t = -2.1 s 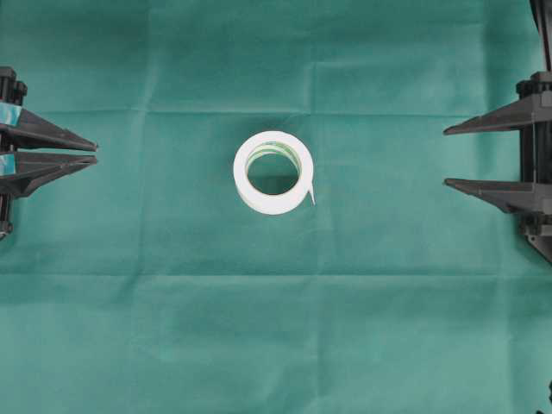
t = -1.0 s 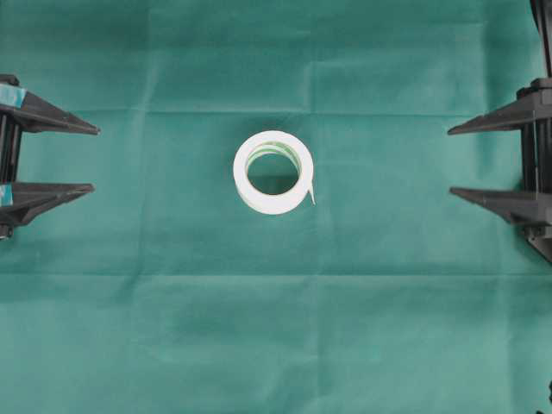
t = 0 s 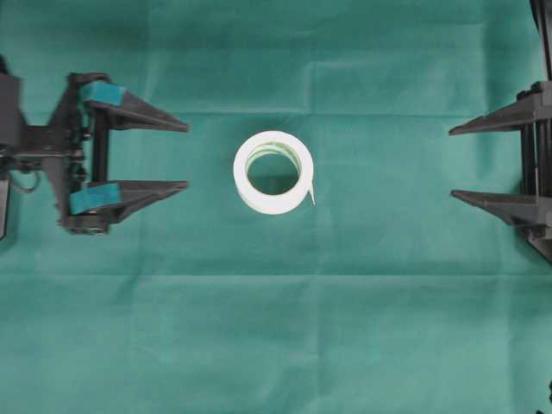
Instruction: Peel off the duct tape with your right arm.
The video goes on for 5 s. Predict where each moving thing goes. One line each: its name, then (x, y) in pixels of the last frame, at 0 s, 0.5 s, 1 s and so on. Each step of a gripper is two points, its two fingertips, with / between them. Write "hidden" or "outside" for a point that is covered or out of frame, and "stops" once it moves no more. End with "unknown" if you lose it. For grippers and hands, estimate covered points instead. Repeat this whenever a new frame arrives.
white duct tape roll: (273, 173) (273, 173) (273, 173) (273, 173) (273, 173) (273, 173) (273, 173) (273, 172) (273, 169) (289, 151) (304, 134)
robot's left gripper: (184, 123)/(181, 196) (246, 129)/(246, 199) (262, 143)/(262, 209) (270, 158)/(270, 220) (279, 171)/(279, 228) (283, 175)/(285, 228) (282, 177)/(284, 226) (280, 195)/(281, 207) (286, 202)/(285, 215) (308, 205)/(306, 220) (323, 167)/(323, 182)

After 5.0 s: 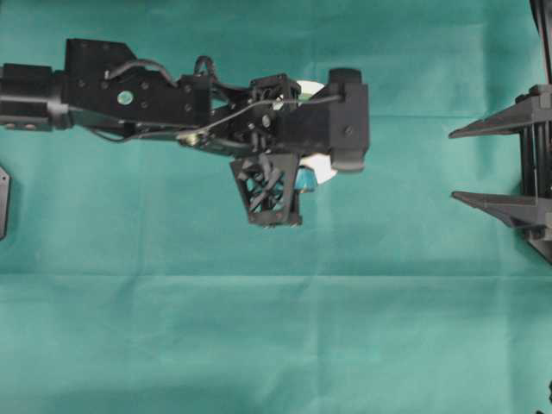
white duct tape roll: (304, 134) (309, 129) (314, 126) (313, 126) (310, 127) (308, 128) (304, 129) (300, 132) (295, 132) (291, 135) (285, 133)
robot's left gripper: (323, 168)/(323, 183) (332, 158)/(334, 173) (336, 160)/(338, 175) (335, 160)/(337, 175) (332, 160)/(334, 175) (330, 161)/(332, 176) (326, 165)/(327, 179) (311, 170)/(313, 184) (308, 171)/(309, 185) (308, 177)/(309, 191) (300, 177)/(300, 192)
robot's right gripper: (459, 202)/(451, 136) (447, 177)/(446, 116) (415, 172)/(416, 113) (377, 171)/(379, 113) (356, 169)/(358, 118) (358, 137)/(358, 136) (358, 136)/(358, 135) (354, 137)/(354, 136) (349, 138)/(349, 137) (345, 137)/(345, 136) (342, 129)/(342, 129)

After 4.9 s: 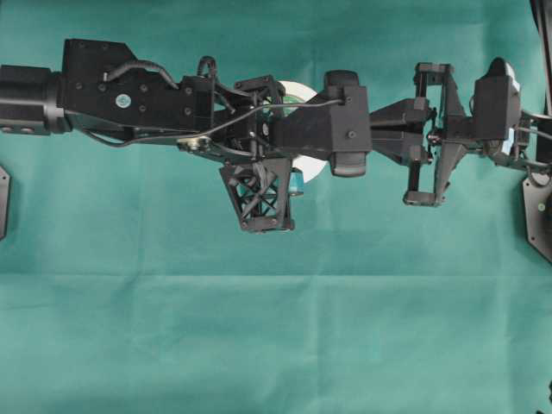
white duct tape roll: (286, 133) (279, 134) (275, 136) (274, 136) (274, 139) (268, 151) (260, 170) (255, 180) (256, 175) stops
robot's left gripper: (302, 177)/(303, 192) (290, 178)/(291, 193) (285, 180)/(285, 194) (285, 180)/(285, 195) (284, 183)/(285, 197) (274, 192)/(274, 206) (264, 215)/(264, 229) (264, 214)/(264, 228) (266, 211)/(265, 224) stops
robot's right gripper: (342, 130)/(342, 130) (342, 123)/(342, 122) (342, 117)/(342, 117) (341, 115)/(341, 115) (342, 117)/(342, 116) (341, 115)/(341, 114) (338, 105)/(338, 105) (355, 141)/(355, 141) (349, 205)/(345, 166) (328, 215)/(323, 168) (313, 189)/(313, 184)

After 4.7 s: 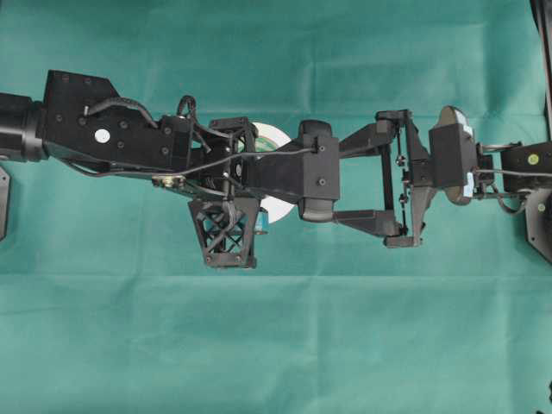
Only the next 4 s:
white duct tape roll: (258, 174) (258, 174) (258, 175) (258, 180) (256, 187) (248, 204) (232, 215) (225, 224) (223, 230)
robot's left gripper: (267, 207)/(267, 221) (268, 207)/(268, 221) (266, 209)/(266, 223) (264, 224)/(263, 238) (256, 236)/(254, 250) (249, 250)/(246, 264) (212, 263)/(207, 276) (205, 264)/(199, 278) (199, 276)/(193, 289)
robot's right gripper: (318, 213)/(314, 170) (313, 186)/(313, 186) (313, 173)/(313, 173) (313, 160)/(313, 160) (314, 144)/(314, 144) (315, 133)/(315, 133) (315, 125)/(315, 125) stops

